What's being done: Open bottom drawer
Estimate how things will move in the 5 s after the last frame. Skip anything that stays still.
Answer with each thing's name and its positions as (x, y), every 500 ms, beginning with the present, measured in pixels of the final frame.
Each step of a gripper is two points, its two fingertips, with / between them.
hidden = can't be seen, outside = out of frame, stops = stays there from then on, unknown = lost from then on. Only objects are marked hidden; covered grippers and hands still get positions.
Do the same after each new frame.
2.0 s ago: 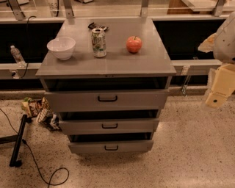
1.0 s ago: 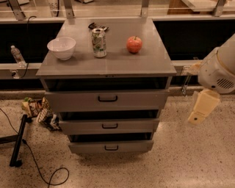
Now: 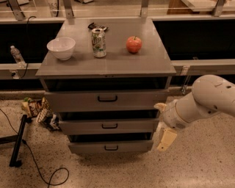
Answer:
robot gripper: (154, 106)/(158, 151) (152, 109)/(156, 152) (145, 120)/(147, 159) (139, 129)/(141, 163) (137, 130)/(139, 164) (132, 132)/(135, 162) (131, 134)/(135, 163) (133, 135)/(136, 163) (134, 135)/(137, 164) (132, 135)/(135, 163) (132, 137)/(133, 161)

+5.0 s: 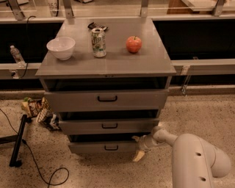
gray drawer with black handle: (111, 143) (111, 145) (111, 149) (111, 152) (111, 153) stops
robot gripper: (132, 137)/(133, 161) (133, 142)/(133, 157) (136, 151)/(136, 156) (136, 155)/(137, 159) (136, 156)/(137, 160) (136, 156)/(136, 159) (133, 153)/(134, 155) (131, 150)/(132, 152) (129, 149)/(130, 151) (128, 153)/(129, 155) (128, 157)/(129, 159)

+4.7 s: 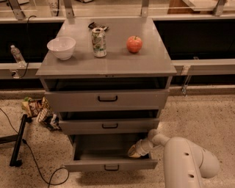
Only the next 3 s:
gray drawer with black handle: (111, 154) (111, 156) (111, 158) (112, 159) (112, 160) (112, 162) (112, 163)
robot gripper: (128, 154)/(129, 156) (128, 158)/(129, 160) (128, 164)/(129, 167) (129, 165)/(130, 168) (131, 167)/(132, 169) (133, 168)/(134, 170) (135, 169)/(136, 172)

